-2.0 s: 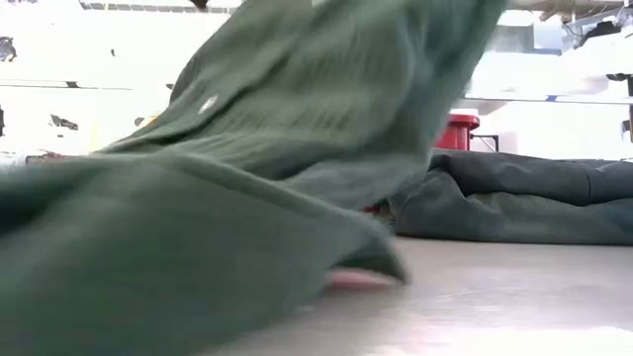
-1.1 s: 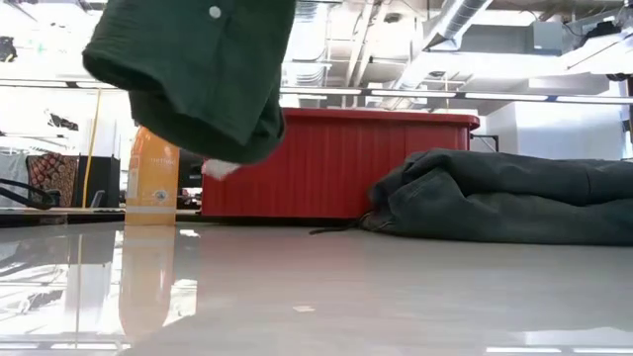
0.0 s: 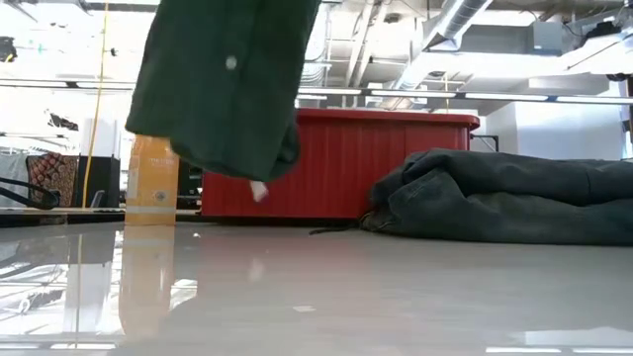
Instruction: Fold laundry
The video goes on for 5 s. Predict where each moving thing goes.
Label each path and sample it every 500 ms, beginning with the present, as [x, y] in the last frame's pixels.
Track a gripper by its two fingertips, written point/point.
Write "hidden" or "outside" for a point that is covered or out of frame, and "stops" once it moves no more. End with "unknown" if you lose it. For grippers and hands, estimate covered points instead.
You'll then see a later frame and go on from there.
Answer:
green button-up shirt: [226, 74] [232, 163] [282, 163] [302, 158] [297, 156] [297, 156] [297, 156] [298, 154] [304, 151] [312, 148] [313, 148]
robot's left gripper: outside [279, 51]/[279, 51] [339, 51]/[339, 51] [348, 42]/[348, 42] [343, 45]/[343, 45] [344, 43]/[344, 43] [345, 47]/[346, 47] [346, 47]/[346, 47] [338, 37]/[343, 43] [287, 63]/[281, 59] [291, 47]/[288, 29]
robot's right gripper: outside outside outside [421, 7]/[441, 47] outside/[431, 11] [432, 94]/[430, 110] [418, 126]/[415, 135] [386, 139]/[386, 145] [406, 119]/[404, 119] [409, 114]/[408, 114] [410, 116]/[409, 116]

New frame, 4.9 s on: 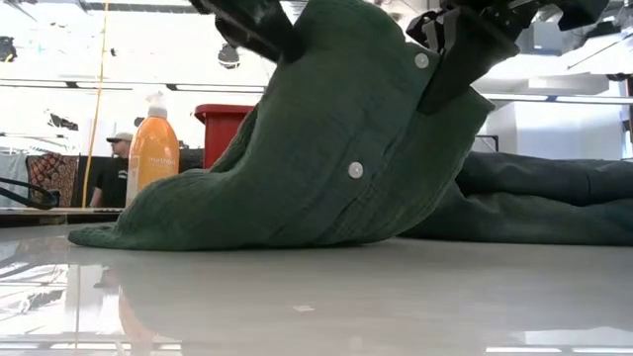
robot's left gripper: [296, 64]/[293, 50] [293, 17]/outside [305, 7]/outside [336, 49]/[351, 15] [329, 86]/[345, 62] [329, 83]/[330, 82] [325, 88]/[325, 88] [319, 70]/[320, 71] [327, 62]/[327, 63] [340, 44]/[340, 44] [331, 62]/[331, 63]
robot's right gripper: [410, 116]/[408, 116] [409, 116]/[408, 116] [409, 117]/[407, 118] [401, 119]/[400, 119] [394, 107]/[393, 107] [413, 110]/[405, 111] outside/[471, 34] outside/[431, 10] [381, 8]/[385, 48] [363, 27]/[366, 61] [367, 7]/[372, 41]

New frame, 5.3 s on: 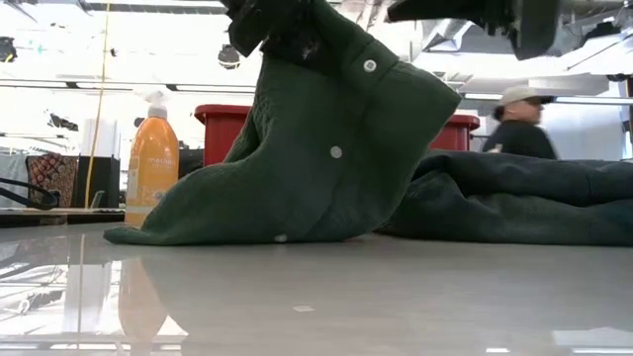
green button-up shirt: [307, 141] [300, 133] [315, 130] [334, 129] [379, 133] [429, 139] [470, 142] [474, 144] [475, 145] [475, 160] [475, 159]
robot's left gripper: [331, 63]/[331, 63] [328, 55]/[328, 55] [295, 22]/[295, 21] [331, 17]/[331, 17] [442, 16]/[443, 15] [501, 87]/[501, 87] [537, 87]/[554, 73] [508, 81]/[530, 65] [433, 59]/[447, 44] [412, 159]/[428, 153] [434, 92]/[447, 78]
robot's right gripper: outside/[378, 28] outside outside outside outside outside outside outside [555, 50]/[552, 76] [607, 163]/[606, 165] [610, 105]/[609, 107]

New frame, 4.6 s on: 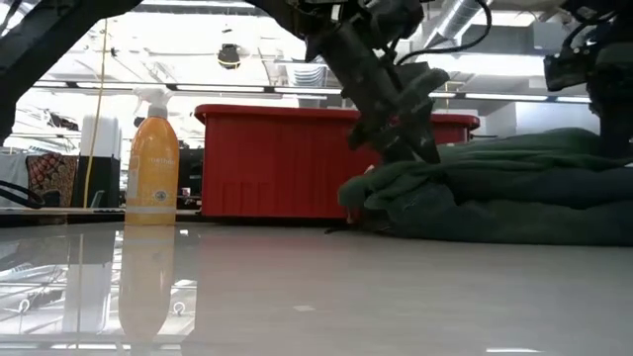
black garment: hidden hidden hidden hidden hidden hidden [313, 51] [519, 28] [435, 74] [378, 124] [320, 175]
robot's left gripper: [411, 166]/[427, 159] [427, 60]/[439, 43] outside [252, 15]/[253, 6] [233, 61]/[242, 57] [230, 69]/[240, 65] [243, 63]/[247, 55] [246, 24]/[242, 6] outside outside [185, 101]/[163, 61]
robot's right gripper: [604, 166]/[604, 167] [592, 65]/[592, 68] outside/[416, 3] [348, 112]/[354, 114] [338, 178]/[353, 171] [328, 137]/[329, 136] outside outside outside [471, 10]/[470, 20] outside

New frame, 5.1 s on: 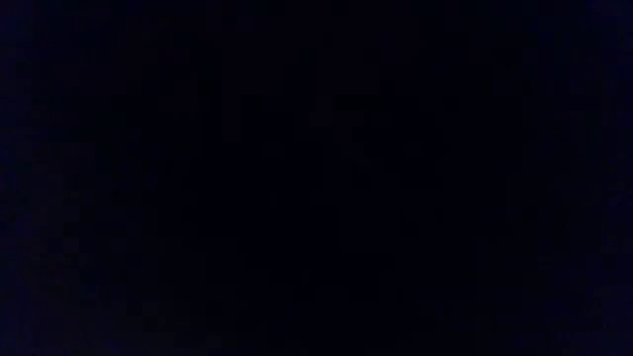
black garment: [316, 178] [316, 178] [316, 178] [341, 188] [376, 153] [376, 151] [376, 148] [341, 153] [341, 153] [292, 138] [312, 114]
robot's left gripper: [192, 120]/[156, 93] [278, 185]/[239, 201] [308, 195]/[306, 195] outside outside outside outside outside outside outside outside
robot's right gripper: outside outside outside outside outside outside/[573, 43] outside [538, 180]/[552, 204] [468, 243]/[485, 259] [429, 81]/[429, 82] outside

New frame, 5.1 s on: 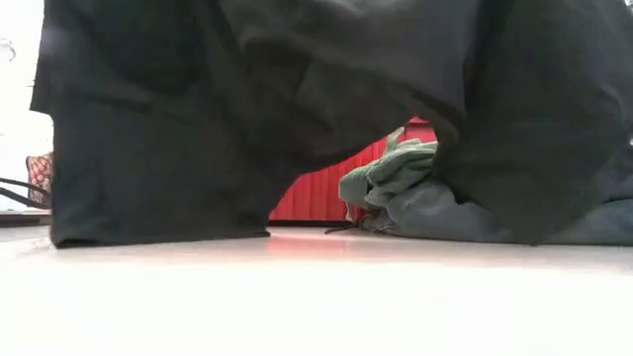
black garment: [316, 109] [316, 193] [331, 222] [326, 225] [326, 225] [326, 225] [361, 208] [376, 198] stops
robot's right gripper: outside outside outside outside outside outside [500, 39]/[499, 40] [469, 76]/[476, 80] [508, 6]/[509, 42] outside outside

